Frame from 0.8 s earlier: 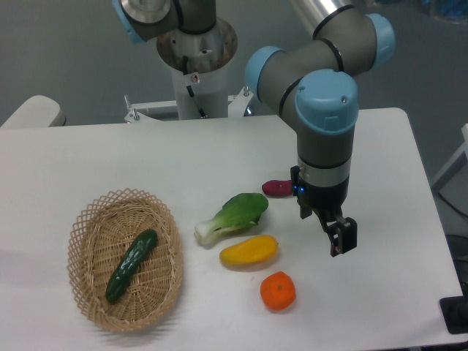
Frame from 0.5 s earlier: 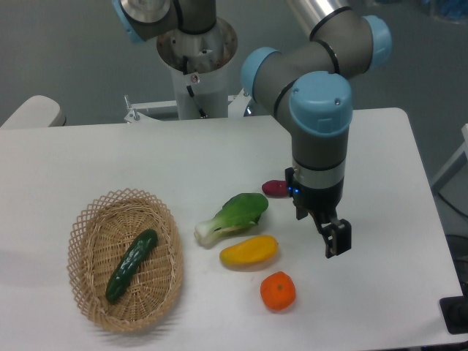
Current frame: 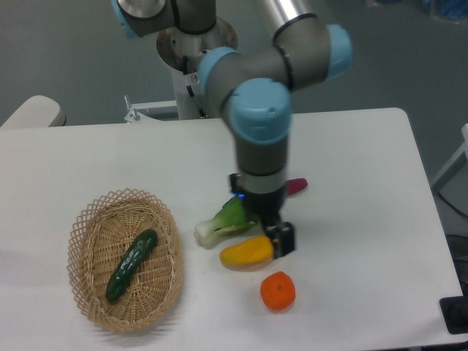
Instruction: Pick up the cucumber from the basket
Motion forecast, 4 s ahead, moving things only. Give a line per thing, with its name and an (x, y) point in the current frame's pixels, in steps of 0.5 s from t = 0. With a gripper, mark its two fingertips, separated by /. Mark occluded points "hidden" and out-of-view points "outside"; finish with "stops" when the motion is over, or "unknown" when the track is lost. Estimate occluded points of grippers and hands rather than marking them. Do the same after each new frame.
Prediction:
dark green cucumber: (131, 265) (131, 265) (131, 265) (131, 265) (129, 265) (137, 268) (184, 264) (253, 252) (300, 243)
gripper: (273, 256)/(248, 221) (181, 258)/(146, 235) (149, 266)/(114, 249) (145, 271)/(111, 253) (138, 268)/(118, 257) (130, 268)/(126, 266) (182, 268)/(178, 265) (267, 254)/(263, 250) (316, 242)/(312, 238)

